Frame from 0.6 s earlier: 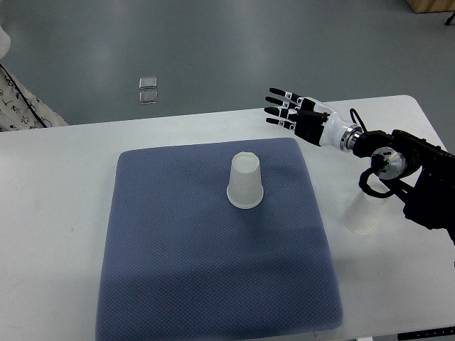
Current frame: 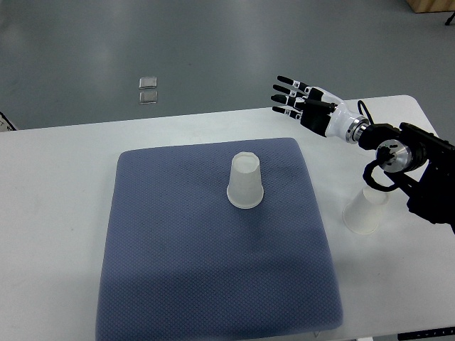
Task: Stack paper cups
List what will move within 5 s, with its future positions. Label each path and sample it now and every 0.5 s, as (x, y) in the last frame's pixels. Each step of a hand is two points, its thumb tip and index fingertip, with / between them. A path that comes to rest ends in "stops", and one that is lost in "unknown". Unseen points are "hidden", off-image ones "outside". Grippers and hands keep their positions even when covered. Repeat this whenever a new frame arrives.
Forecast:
white paper cup: (366, 209) (366, 209) (366, 209) (366, 209) (366, 209) (365, 208) (362, 208) (360, 207) (358, 206) (354, 179) (306, 134)
five-fingered robot hand: (295, 105)/(277, 77) (327, 113)/(313, 78) (360, 121)/(348, 79) (379, 160)/(353, 117) (387, 196)/(349, 156) (386, 206)/(347, 169) (381, 209)/(344, 175) (375, 213)/(341, 182) (370, 211)/(345, 190) (365, 186)/(341, 166) (318, 140)/(293, 118)

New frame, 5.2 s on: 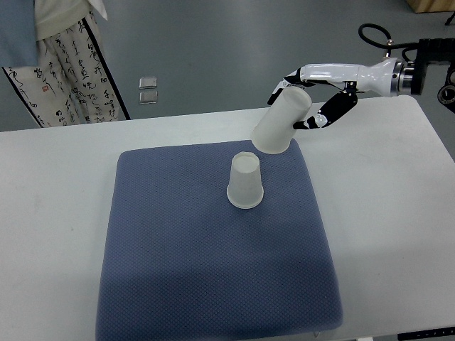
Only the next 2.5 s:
white paper cup: (281, 121) (261, 134) (250, 148) (244, 157) (245, 168) (245, 175)
five-fingered robot hand: (294, 126)/(268, 104) (274, 139)/(248, 118) (262, 152)/(237, 134) (257, 163)/(229, 141) (278, 133)/(263, 98) (291, 114)/(284, 72)

